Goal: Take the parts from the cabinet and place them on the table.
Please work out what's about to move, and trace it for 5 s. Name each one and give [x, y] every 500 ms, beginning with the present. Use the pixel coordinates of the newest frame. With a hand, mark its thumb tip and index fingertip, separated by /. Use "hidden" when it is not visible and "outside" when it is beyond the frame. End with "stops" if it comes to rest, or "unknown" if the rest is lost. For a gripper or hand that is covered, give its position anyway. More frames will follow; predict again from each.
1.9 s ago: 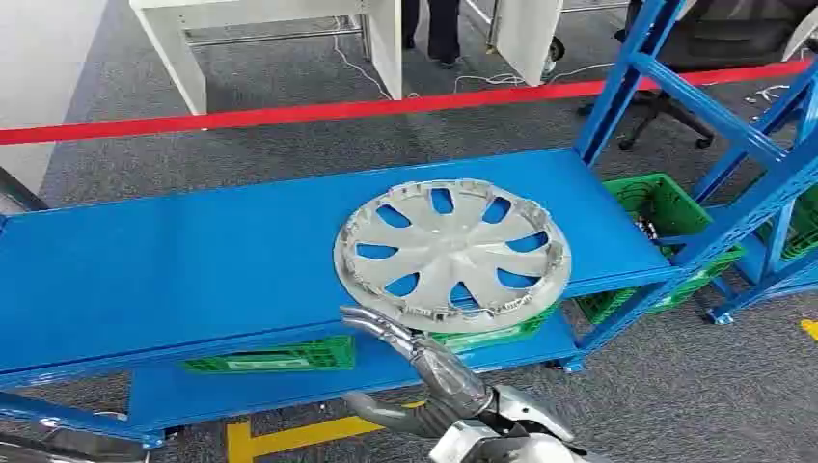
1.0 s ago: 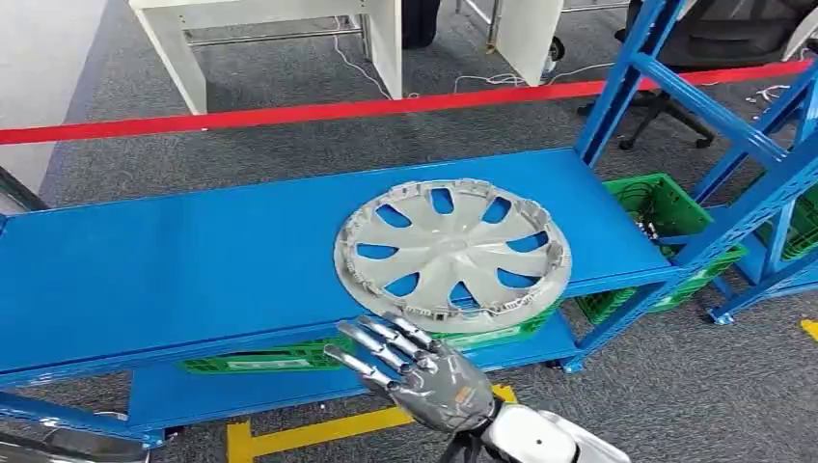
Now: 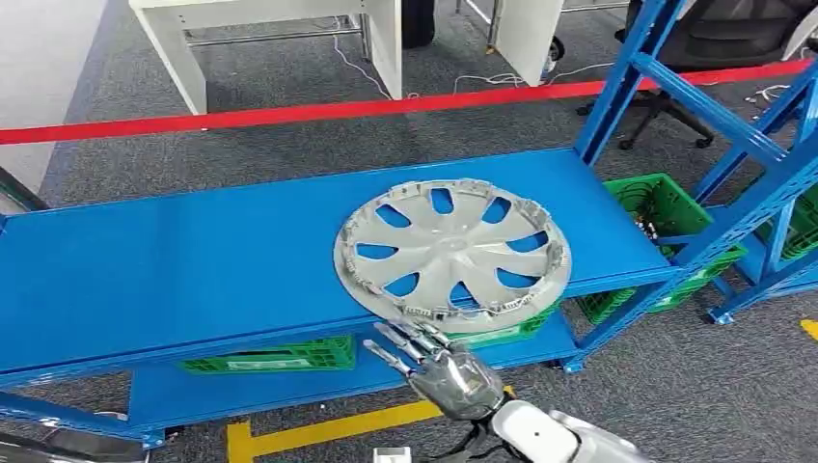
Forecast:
five-fingered robot hand: [404, 372]/[364, 342] [419, 359]/[380, 327] [442, 362]/[404, 329] [462, 365]/[427, 331] [470, 353]/[438, 317] [469, 346]/[438, 312] [467, 339]/[435, 306] [466, 331]/[431, 300] [466, 327]/[431, 298] [471, 319]/[436, 298] [477, 319]/[451, 308]

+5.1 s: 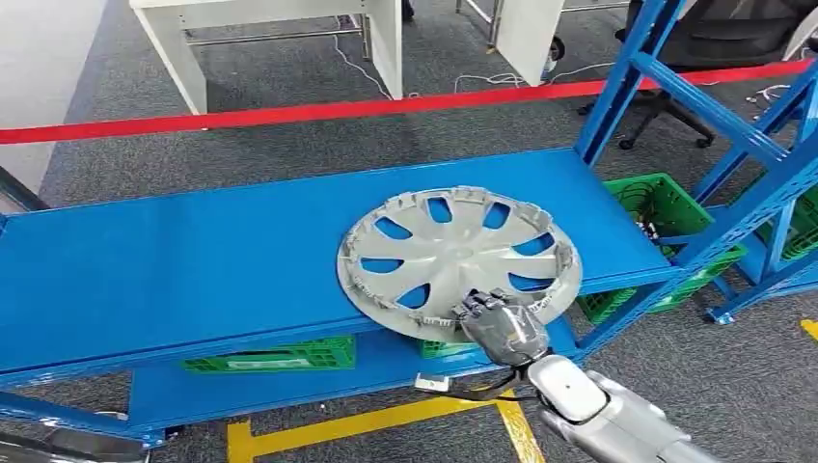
gray plastic hubcap: [459, 263] [425, 248] [391, 239] [377, 238] [371, 242] [368, 248] [364, 255] [372, 261] [380, 269] [398, 283] [438, 295]
five-fingered robot hand: [478, 320]/[455, 311] [480, 320]/[450, 312] [477, 323]/[441, 314] [470, 325]/[434, 315] [462, 326]/[426, 315] [458, 330]/[422, 318] [456, 335]/[420, 324] [463, 341]/[428, 330] [470, 348]/[435, 336] [491, 365]/[457, 350] [535, 388]/[500, 372]

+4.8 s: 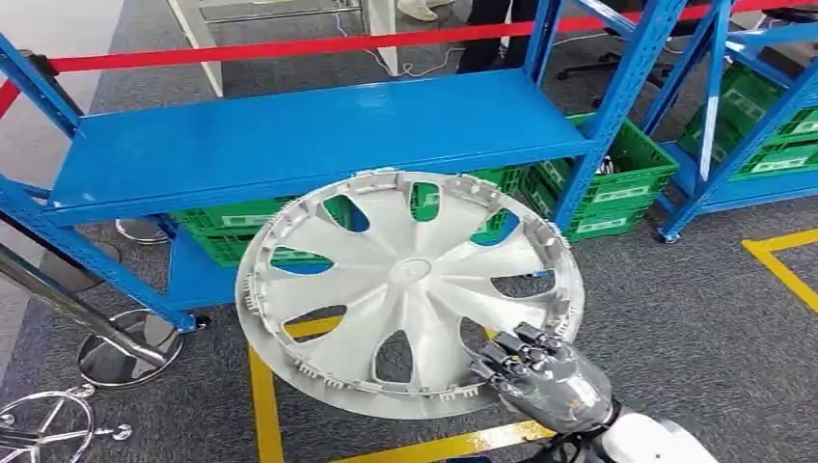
gray plastic hubcap: [409, 293] [482, 298] [500, 292] [515, 287] [519, 281] [519, 280] [517, 281] [516, 280] [511, 277] [507, 277] [505, 280]
five-fingered robot hand: [509, 380]/[474, 366] [575, 399]/[539, 382] [587, 392]/[551, 376] [597, 385]/[560, 370] [600, 381]/[563, 365] [599, 380]/[562, 363] [598, 379]/[560, 363] [595, 376]/[558, 360] [591, 372]/[554, 357] stops

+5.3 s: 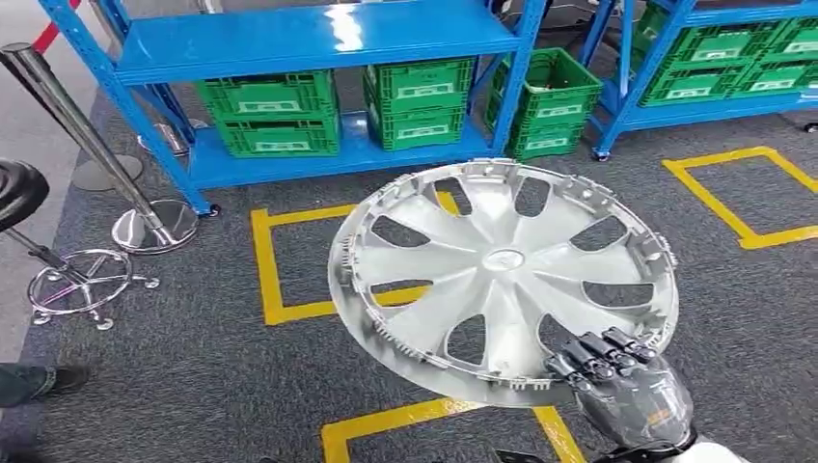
gray plastic hubcap: [504, 281] [500, 284] [507, 283] [507, 284] [511, 286] [517, 285] [520, 284] [520, 287] [517, 288] [523, 284] [528, 283]

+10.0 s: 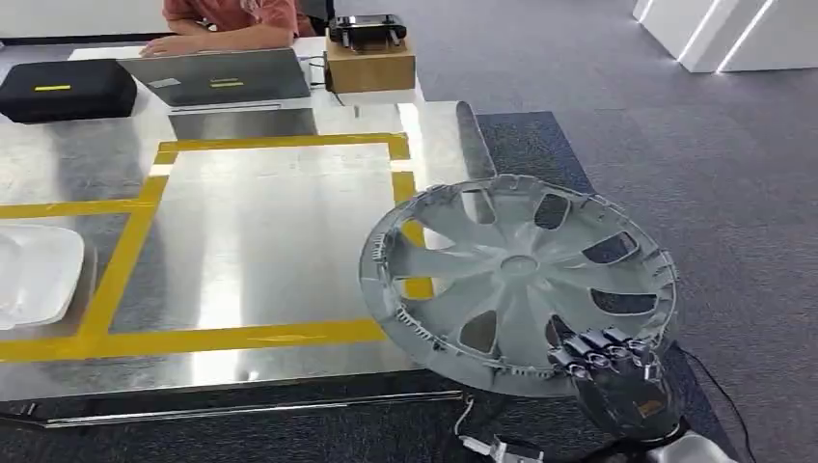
gray plastic hubcap: [518, 285] [520, 274] [511, 256] [485, 244] [416, 253] [348, 270] [336, 268] [365, 256] [368, 257] [346, 261] [325, 266]
five-fingered robot hand: [588, 368]/[552, 353] [587, 350]/[552, 335] [567, 323]/[533, 310] [535, 304]/[503, 292] [473, 307]/[442, 300] [415, 318]/[385, 316] [402, 312]/[371, 311] [419, 299]/[390, 298] [420, 299]/[390, 298] [403, 303]/[373, 302] [387, 307]/[355, 307]

